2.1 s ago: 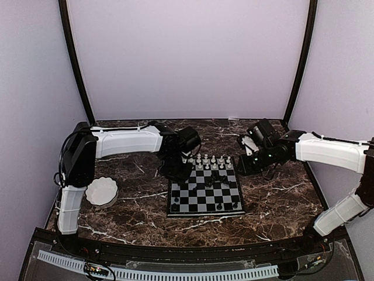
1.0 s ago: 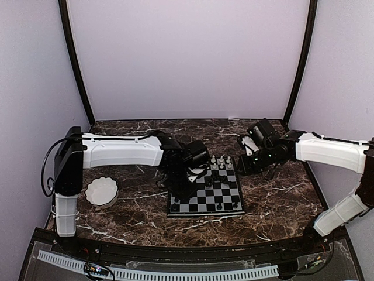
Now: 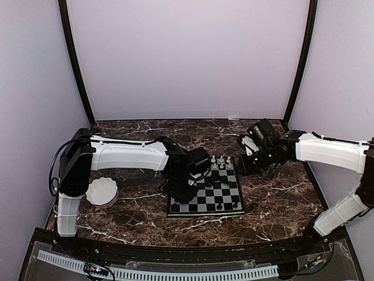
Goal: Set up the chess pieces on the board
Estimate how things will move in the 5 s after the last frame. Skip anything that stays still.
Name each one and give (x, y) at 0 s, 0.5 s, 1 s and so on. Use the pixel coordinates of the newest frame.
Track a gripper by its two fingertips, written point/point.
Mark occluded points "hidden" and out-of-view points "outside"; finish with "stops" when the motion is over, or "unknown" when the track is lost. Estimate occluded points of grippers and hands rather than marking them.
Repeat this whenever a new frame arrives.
black pawn: hidden hidden hidden hidden (195, 188) (195, 188) (195, 188) (195, 188) (195, 188) (200, 183) (203, 180)
left gripper: (182, 203)/(186, 203) (182, 203)/(187, 203) (183, 202)/(188, 201) (187, 196)/(192, 195) (190, 192)/(195, 190) (191, 189)/(196, 188) (192, 190)/(198, 188) (193, 192)/(197, 190) (193, 191)/(197, 190) (197, 184)/(200, 181) (200, 181)/(203, 178)
right gripper: (238, 171)/(242, 175) (238, 171)/(242, 175) (238, 171)/(242, 175) (238, 171)/(242, 175) (238, 171)/(242, 175) (238, 171)/(242, 175) (237, 171)/(242, 175) (235, 171)/(240, 175) (232, 170)/(237, 175) (212, 177)/(215, 181) (205, 174)/(208, 180)

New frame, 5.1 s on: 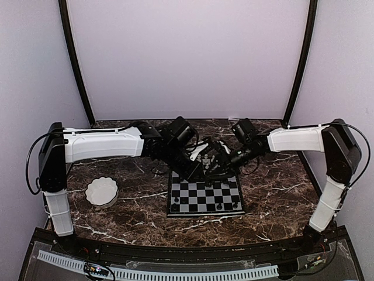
black pawn: (203, 180) (204, 179) (204, 179) (204, 179) (207, 178) (222, 174) (234, 186) (237, 192) (236, 194) (235, 196) (235, 198)
left gripper: (200, 181)/(203, 178) (202, 181)/(204, 178) (201, 181)/(204, 178) (201, 180)/(203, 177) (189, 183)/(198, 179) (187, 183)/(198, 177) (189, 182)/(200, 177) stops
right gripper: (205, 173)/(207, 179) (205, 168)/(208, 173) (205, 172)/(207, 176) (205, 175)/(206, 178) (207, 175)/(209, 178) (222, 172)/(224, 175) (234, 184)/(237, 187) (237, 190)/(240, 193) (236, 192)/(239, 194) (235, 194)/(239, 197) (234, 196)/(239, 199)

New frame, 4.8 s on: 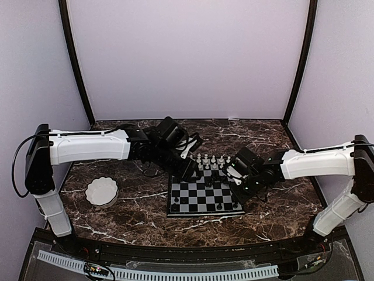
black pawn: (177, 179) (177, 179) (177, 179) hidden hidden hidden hidden hidden hidden (178, 177) (187, 171)
left gripper: (190, 182)/(200, 177) (191, 183)/(201, 178) (193, 186)/(203, 180) (183, 184)/(191, 179) (177, 182)/(182, 179) (177, 182)/(183, 180) (177, 182)/(183, 180) (177, 182)/(183, 181) (178, 182)/(182, 181) (177, 180)/(181, 178) (185, 172)/(188, 170)
right gripper: (234, 196)/(238, 199) (230, 187)/(235, 191) (220, 166)/(225, 170) (214, 169)/(218, 173) (211, 171)/(214, 175) (211, 172)/(214, 177) (211, 173)/(214, 178) (212, 175)/(214, 179) (212, 176)/(214, 180) (212, 174)/(214, 179) (208, 165)/(211, 170)

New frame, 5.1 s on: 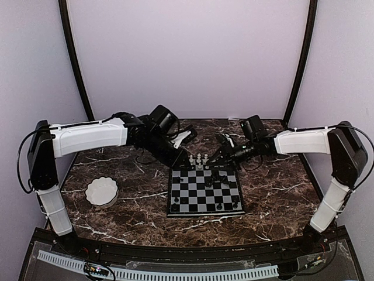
black pawn: (191, 168) (194, 167) (196, 167) (196, 167) (197, 167) (198, 166) (199, 165) (202, 164) (212, 166) (221, 184) (226, 194)
left gripper: (189, 169)/(191, 166) (192, 169)/(194, 166) (194, 169)/(196, 166) (194, 168)/(196, 165) (195, 168)/(197, 165) (196, 167)/(198, 164) (196, 167)/(198, 164) (196, 167)/(200, 162) (185, 162)/(190, 158) (180, 164)/(186, 159) (182, 166)/(187, 161)
right gripper: (206, 162)/(210, 166) (201, 159)/(204, 164) (196, 157)/(199, 162) (197, 160)/(200, 165) (197, 164)/(200, 168) (198, 163)/(201, 167) (200, 163)/(201, 166) (203, 162)/(204, 165) (212, 164)/(214, 166) (220, 182)/(223, 183) (225, 193)/(228, 194)

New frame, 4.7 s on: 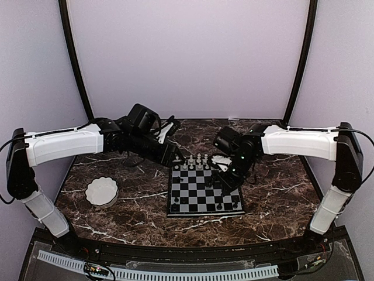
left gripper: (180, 166)/(185, 160) (183, 166)/(188, 162) (183, 166)/(188, 162) (183, 166)/(188, 162) (184, 166)/(188, 162) (181, 170)/(186, 166) (176, 178)/(181, 174) (176, 181)/(181, 178) (177, 182)/(182, 179) (177, 184)/(181, 181) (179, 179)/(182, 177)
right gripper: (223, 191)/(226, 192) (226, 194)/(229, 194) (226, 196)/(229, 197) (226, 197)/(230, 198) (226, 197)/(230, 198) (224, 189)/(229, 191) (222, 176)/(228, 178) (221, 173)/(227, 175) (221, 173)/(227, 176) (221, 173)/(227, 176) (220, 169)/(225, 172)

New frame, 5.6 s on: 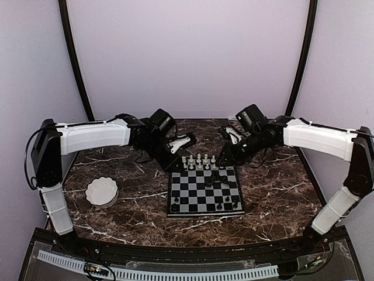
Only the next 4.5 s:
black pawn: (182, 170) (190, 156) (198, 149) (201, 149) (201, 150) (206, 163) (211, 182) (210, 183) (208, 182) (205, 180)
black chess piece: (209, 184) (209, 184) (209, 184) (209, 184) (209, 184) (199, 186) (186, 188) (180, 189) (176, 190) (172, 191)
left gripper: (181, 172)/(183, 169) (188, 157)/(191, 155) (196, 151)/(198, 148) (199, 151)/(201, 148) (200, 151)/(201, 149) (197, 153)/(201, 150) (194, 156)/(199, 152) (186, 166)/(191, 162) (178, 177)/(183, 173) (170, 187)/(174, 184)
right gripper: (216, 162)/(221, 166) (207, 148)/(211, 155) (202, 143)/(205, 150) (201, 144)/(204, 151) (201, 146)/(204, 151) (203, 149)/(206, 154) (205, 153)/(208, 157) (207, 160)/(211, 163) (210, 167)/(214, 170) (213, 174)/(217, 177)

